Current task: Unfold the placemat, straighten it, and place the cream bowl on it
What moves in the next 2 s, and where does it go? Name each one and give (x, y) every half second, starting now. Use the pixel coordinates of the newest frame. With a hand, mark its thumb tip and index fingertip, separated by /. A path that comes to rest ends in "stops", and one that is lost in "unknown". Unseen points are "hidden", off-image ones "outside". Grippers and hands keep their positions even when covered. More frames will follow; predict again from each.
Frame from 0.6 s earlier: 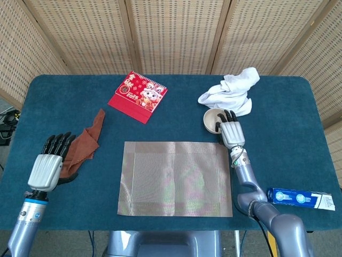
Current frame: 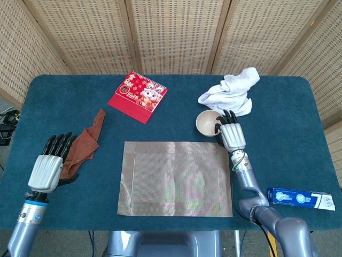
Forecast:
cream bowl: (209, 123) (204, 131) (184, 155) (179, 165) (181, 168)
right robot hand: (217, 136)/(216, 132) (211, 145)/(210, 141) (192, 168)/(191, 164) (191, 178)/(188, 170) (200, 182)/(190, 157)

